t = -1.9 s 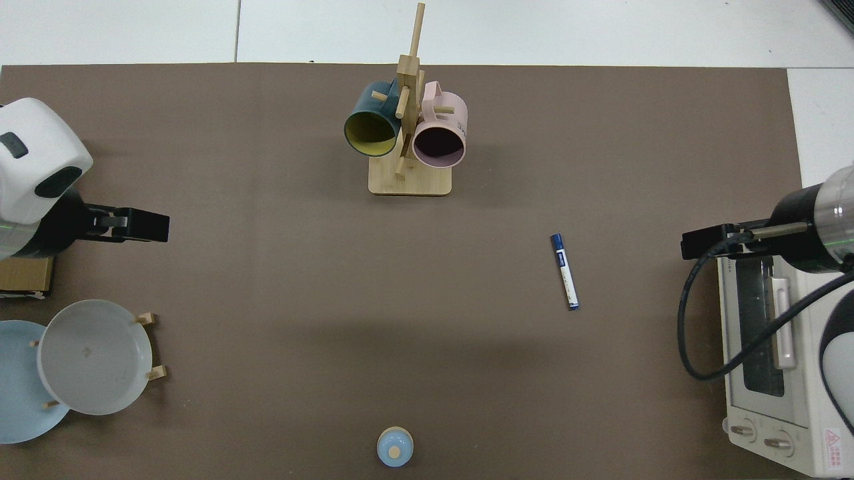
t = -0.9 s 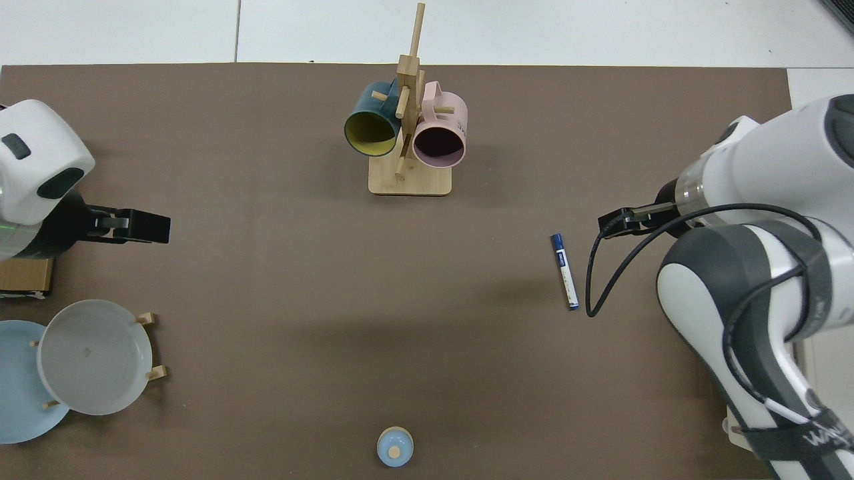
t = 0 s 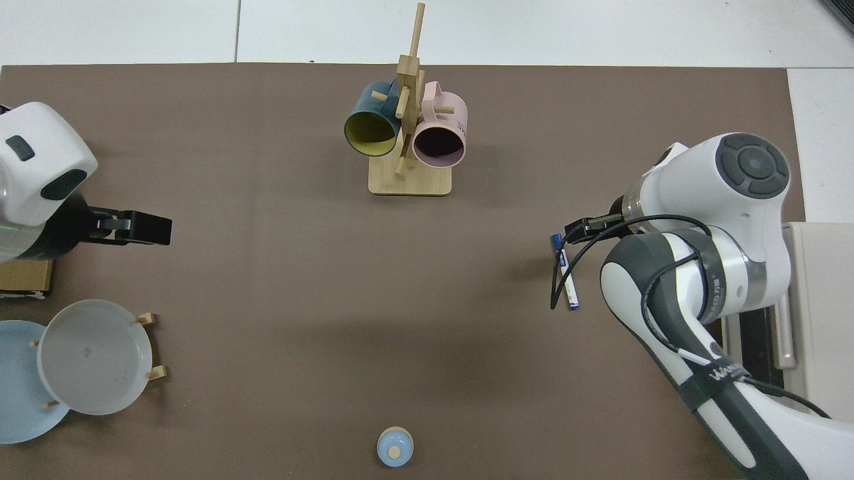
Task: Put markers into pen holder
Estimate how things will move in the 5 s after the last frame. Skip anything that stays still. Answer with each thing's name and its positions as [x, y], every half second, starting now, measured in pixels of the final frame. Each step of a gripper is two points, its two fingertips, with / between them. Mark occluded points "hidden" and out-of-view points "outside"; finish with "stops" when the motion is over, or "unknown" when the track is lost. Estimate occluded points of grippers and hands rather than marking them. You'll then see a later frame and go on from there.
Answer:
blue-capped white marker: [564, 272] hidden [565, 272] [568, 269] [568, 269] hidden [569, 268] [524, 296] [461, 317] [440, 316] [434, 314]
robot's left gripper: [166, 236]/[91, 233] [167, 238]/[92, 234] [166, 238]/[91, 235] [166, 239]/[91, 235] [165, 239]/[90, 235] [177, 239]/[102, 235] [205, 242]/[132, 237] [259, 268]/[197, 241] [326, 312]/[280, 257] [367, 356]/[333, 287] [389, 379]/[359, 309]
robot's right gripper: [606, 239]/[559, 245] [585, 251]/[541, 257] [574, 257]/[552, 261] [568, 257]/[560, 259] [573, 240]/[565, 241] [585, 234]/[576, 234] [575, 246]/[565, 243] [530, 277]/[521, 272] [474, 301]/[466, 293] [458, 302]/[451, 293] [438, 308]/[431, 297]

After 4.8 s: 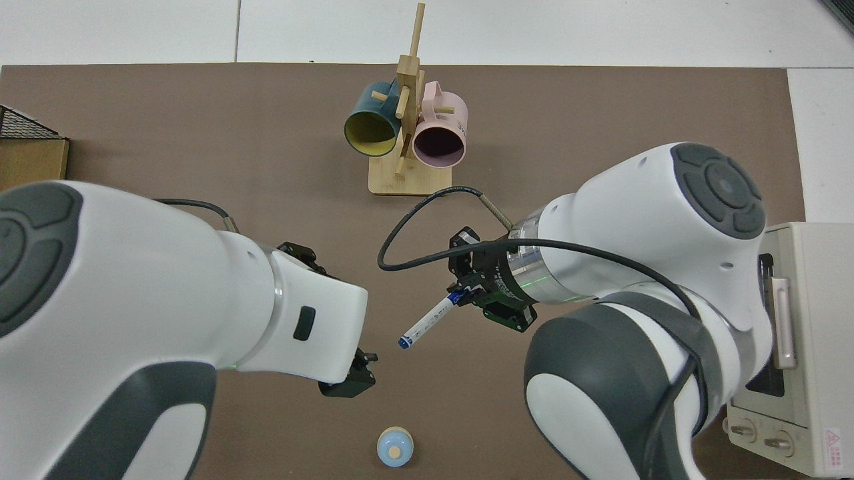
blue-capped white marker: [438, 315] [426, 312] [415, 315] [415, 315] [420, 321] [394, 308] [332, 285] [229, 264] [73, 247] hidden hidden
robot's left gripper: [385, 380]/[354, 309] [404, 382]/[377, 317] [391, 347]/[384, 331] [393, 347]/[386, 333] [396, 352]/[389, 338] [369, 344]/[362, 330] [289, 314]/[282, 301] [131, 283]/[124, 270] outside outside outside
robot's right gripper: [447, 305]/[440, 295] [431, 308]/[425, 298] [431, 310]/[424, 300] [434, 314]/[421, 294] [472, 312]/[430, 256] [584, 260]/[531, 222] [689, 238]/[620, 235] [743, 233]/[670, 230] stops

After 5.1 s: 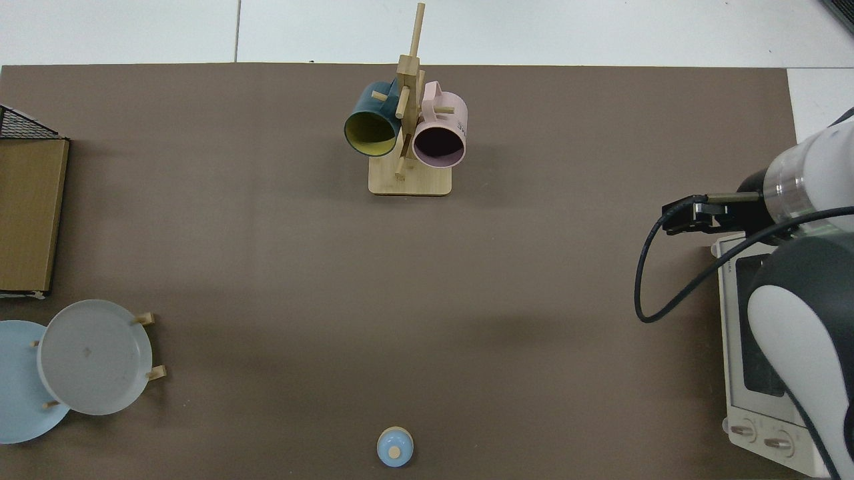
robot's left gripper: outside outside outside outside outside outside outside [28, 235]/outside [113, 212]/[39, 227] [115, 216]/[42, 237] [118, 222]/[44, 242]

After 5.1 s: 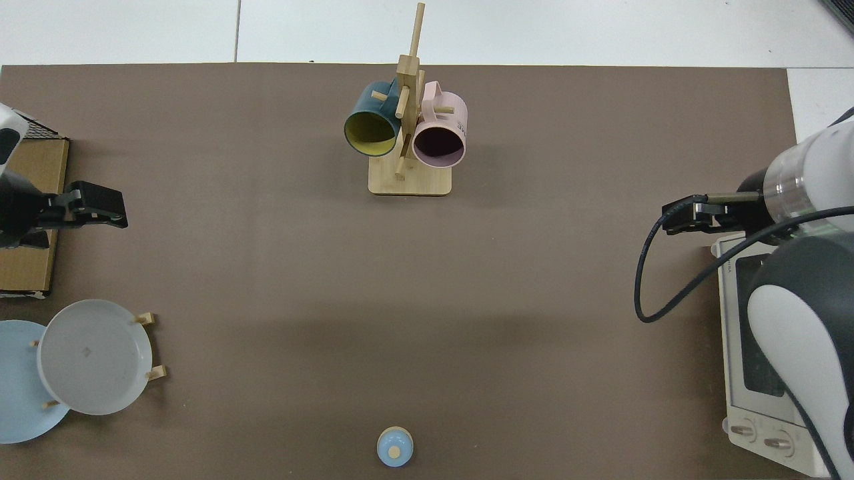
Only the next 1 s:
robot's left gripper: [112, 222]/[37, 243] [76, 226]/outside [87, 228]/[10, 241]

